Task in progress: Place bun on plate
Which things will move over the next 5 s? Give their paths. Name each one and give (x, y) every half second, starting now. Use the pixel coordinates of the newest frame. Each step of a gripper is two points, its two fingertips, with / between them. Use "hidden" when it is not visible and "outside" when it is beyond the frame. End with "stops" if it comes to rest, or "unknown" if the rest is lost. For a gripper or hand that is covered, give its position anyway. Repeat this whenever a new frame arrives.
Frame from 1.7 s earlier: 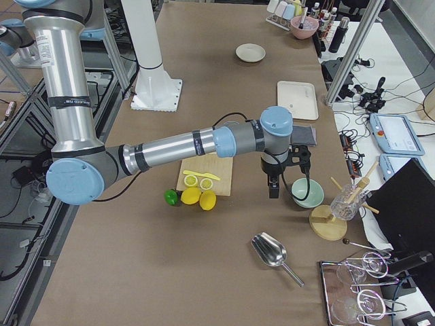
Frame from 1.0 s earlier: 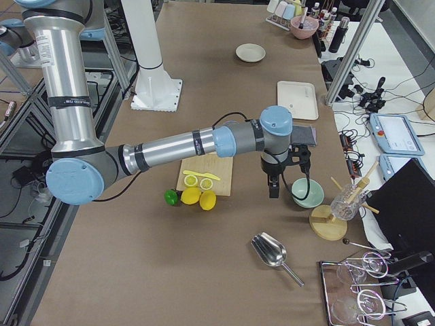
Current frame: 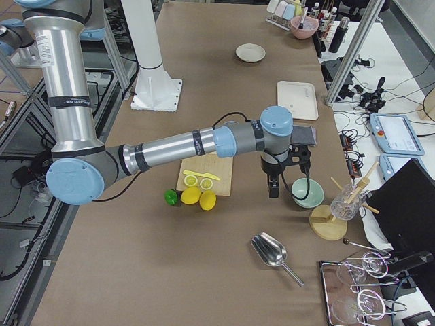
robot's left gripper: outside outside outside (273, 2)/(270, 8) (270, 18)/(266, 24) (266, 31)/(262, 36) (262, 39)/(257, 44) (258, 46)/(254, 49) (257, 49)/(255, 50) (260, 43)/(260, 43) (264, 39)/(264, 39)
robot's right gripper: (271, 174)/(273, 196) (270, 175)/(271, 197) (271, 174)/(273, 196) (274, 170)/(276, 191) (277, 166)/(280, 187) stops

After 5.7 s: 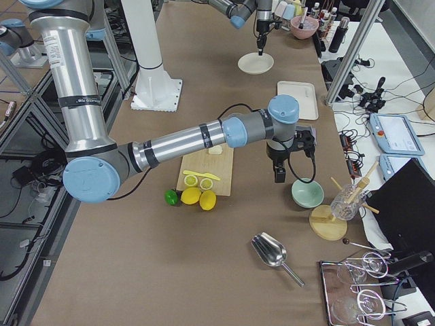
round cream plate: (256, 63) (242, 77) (232, 87) (232, 90) stops
pale bun: (215, 149) (215, 149) (215, 149) (215, 149) (215, 149) (215, 149) (215, 149) (215, 149) (215, 149) (215, 149) (221, 138)
robot's left gripper: (260, 56)/(260, 57) (246, 73)/(246, 73) (237, 80)/(237, 81) (248, 66)/(244, 69) (270, 39)/(267, 43) (280, 25)/(277, 30) stops
robot's right gripper: (274, 160)/(278, 181) (273, 158)/(277, 179) (274, 154)/(278, 174) (275, 148)/(281, 168) (267, 137)/(273, 155) (246, 135)/(249, 152) (225, 140)/(227, 155) (215, 140)/(217, 154) (216, 140)/(218, 154) (217, 142)/(219, 154) (218, 146)/(218, 150)

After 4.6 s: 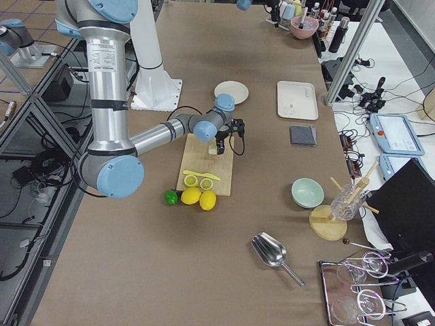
pale bun: (215, 149) (222, 137) (229, 124) (236, 111) (234, 101) (231, 91) (230, 87) (232, 92) stops
robot's left gripper: (278, 23)/(276, 28) (278, 23)/(276, 28) (278, 23)/(276, 28) (278, 23)/(276, 28) (275, 23)/(272, 28) (274, 25)/(271, 30) (273, 26)/(270, 31) (273, 26)/(270, 31) (276, 19)/(274, 24) (279, 6)/(279, 10) outside
robot's right gripper: (218, 142)/(219, 154) (218, 147)/(218, 149) (225, 137)/(225, 139) (240, 110)/(240, 112) (241, 93)/(242, 95) (234, 87)/(234, 89) (234, 85)/(234, 87) (233, 79)/(237, 88) (242, 77)/(246, 90) (264, 99)/(270, 113) (283, 126)/(290, 142)

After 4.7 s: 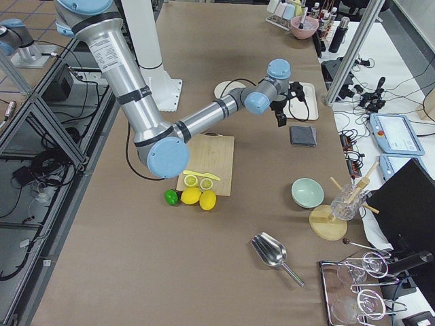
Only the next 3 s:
robot's left gripper: outside/(282, 4) outside outside outside outside stops
robot's right gripper: (273, 110)/(279, 125) (285, 137)/(292, 154) (286, 163)/(294, 183) (286, 174)/(294, 196) stops

